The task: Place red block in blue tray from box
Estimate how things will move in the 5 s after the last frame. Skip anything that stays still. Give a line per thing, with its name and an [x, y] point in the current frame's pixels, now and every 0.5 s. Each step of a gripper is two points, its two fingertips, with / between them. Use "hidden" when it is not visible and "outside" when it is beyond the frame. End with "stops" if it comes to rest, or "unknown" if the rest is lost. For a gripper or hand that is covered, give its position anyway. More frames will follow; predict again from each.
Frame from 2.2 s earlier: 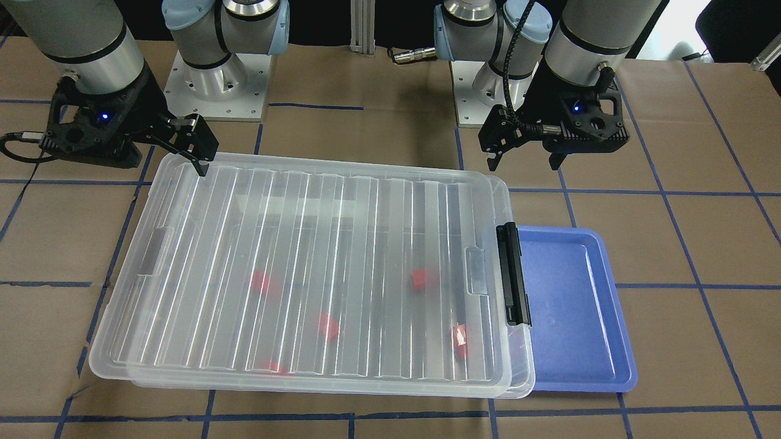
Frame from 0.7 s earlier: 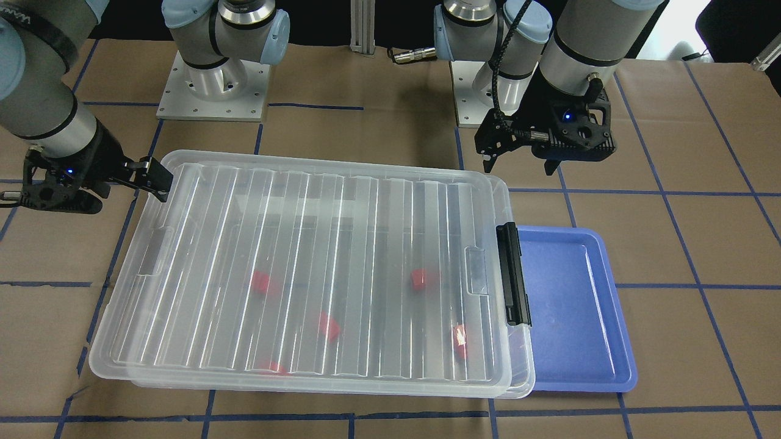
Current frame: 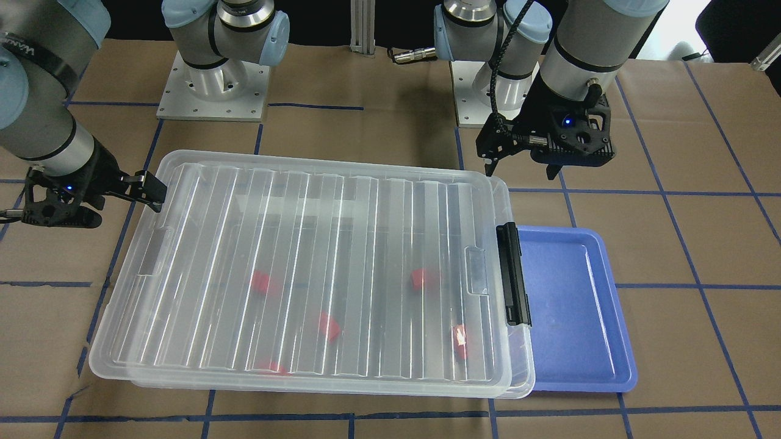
clear plastic lid: [312, 273] [291, 273] [257, 269] [216, 261] [188, 256] [177, 254] [174, 254] stops
robot's left gripper: [545, 176]/[489, 172] [545, 179]/[489, 173] [544, 192]/[489, 172] [532, 211]/[495, 175] [517, 232]/[496, 186] [480, 259]/[467, 212] [458, 286]/[450, 240] [430, 302]/[427, 257] [419, 300]/[417, 258] [420, 294]/[418, 254] [420, 286]/[419, 260]
robot's right gripper: [157, 206]/[104, 203] [137, 208]/[83, 207] [108, 214]/[53, 216] [59, 216]/outside [27, 207]/outside [13, 200]/outside [11, 195]/outside [3, 179]/outside [66, 164]/[5, 147] [166, 163]/[107, 144] [188, 165]/[131, 146]

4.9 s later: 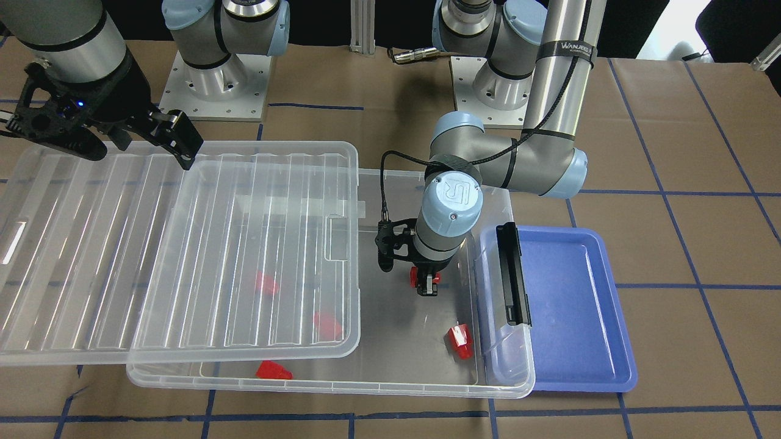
clear plastic lid: [170, 254] [170, 254] [170, 254] [170, 254] [170, 254] [170, 254] [170, 254] [170, 254] [173, 257] [182, 261] [198, 267]
red block: [423, 279] [461, 262] [499, 245] [533, 239] [559, 261] [566, 276] [559, 286] [552, 296] stops
robot's left gripper: [420, 288]/[418, 259] [422, 280]/[420, 264] [455, 256]/[452, 239] [553, 248]/[545, 230] [578, 270]/[574, 252] [561, 290]/[559, 273] [552, 300]/[550, 284] [557, 314]/[551, 276] [569, 283]/[555, 239] [588, 226]/[564, 175] [612, 183]/[566, 141]
robot's right gripper: [188, 164]/[130, 146] [191, 163]/[133, 146] [200, 161]/[139, 150] [177, 164]/[115, 156] [67, 163]/[6, 162] outside [9, 169]/outside outside [18, 168]/outside [32, 171]/outside [44, 176]/outside

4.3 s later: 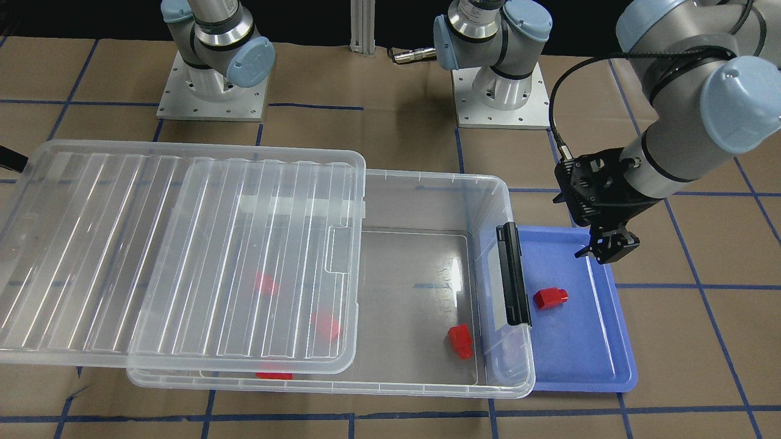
clear plastic lid: [174, 259] [190, 264] [206, 270] [231, 273] [262, 275] [293, 277] [310, 278] [314, 278] stops
robot's left gripper: [577, 254]/[558, 205] [601, 202]/[566, 153] [606, 166]/[552, 135] [575, 148]/[517, 134] [563, 139]/[506, 139] [561, 153]/[505, 156] stops
robot's right gripper: [26, 169]/outside [39, 174]/outside [50, 178]/[2, 167] [68, 185]/[16, 177] [95, 193]/[40, 189] [128, 201]/[74, 196] [148, 203]/[95, 199] [122, 192]/[62, 186] [154, 171]/[92, 160] [205, 155]/[143, 147] [224, 149]/[163, 143]

